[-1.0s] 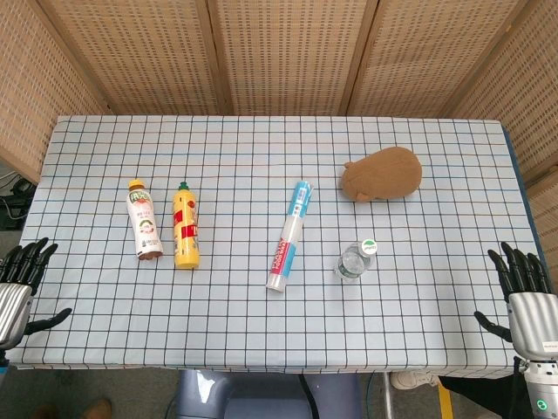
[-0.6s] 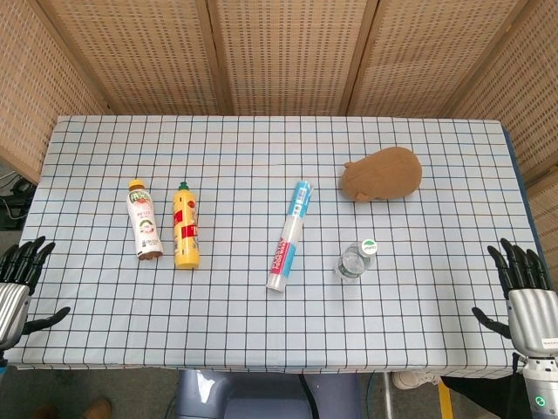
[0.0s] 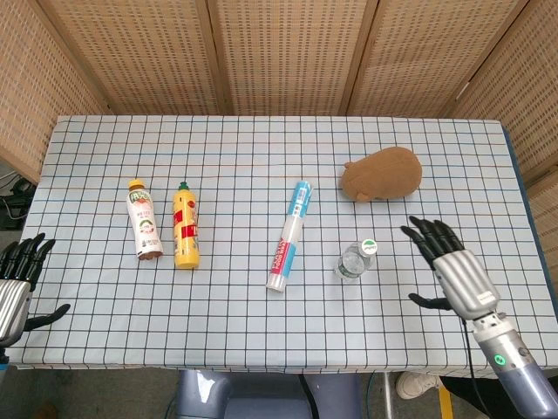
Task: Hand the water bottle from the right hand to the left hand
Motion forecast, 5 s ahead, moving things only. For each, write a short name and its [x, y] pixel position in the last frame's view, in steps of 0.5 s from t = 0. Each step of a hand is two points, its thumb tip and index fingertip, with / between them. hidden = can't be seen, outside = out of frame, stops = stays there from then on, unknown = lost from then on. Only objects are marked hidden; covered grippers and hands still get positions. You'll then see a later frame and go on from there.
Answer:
clear water bottle: [355, 261] [355, 261] [355, 261] [356, 260] [336, 250] [296, 236] [262, 231] [251, 228] [258, 229] stops
left robot hand: [70, 306]/[55, 240] [68, 304]/[53, 237] [68, 303]/[52, 237] [69, 302]/[55, 236] [84, 297]/[73, 231] [151, 277]/[156, 209] [219, 266]/[224, 199] [258, 264]/[250, 206] [273, 256]/[263, 218] [278, 253]/[272, 224] [278, 253]/[276, 227]
right robot hand: [409, 295]/[401, 227] [365, 284]/[342, 230] [358, 277]/[342, 237] [358, 269]/[348, 241] [341, 260]/[331, 232] [301, 247]/[290, 219] [263, 243]/[253, 215] [252, 239]/[241, 210] [258, 236]/[249, 208] [264, 243]/[240, 182] [282, 234]/[257, 161]

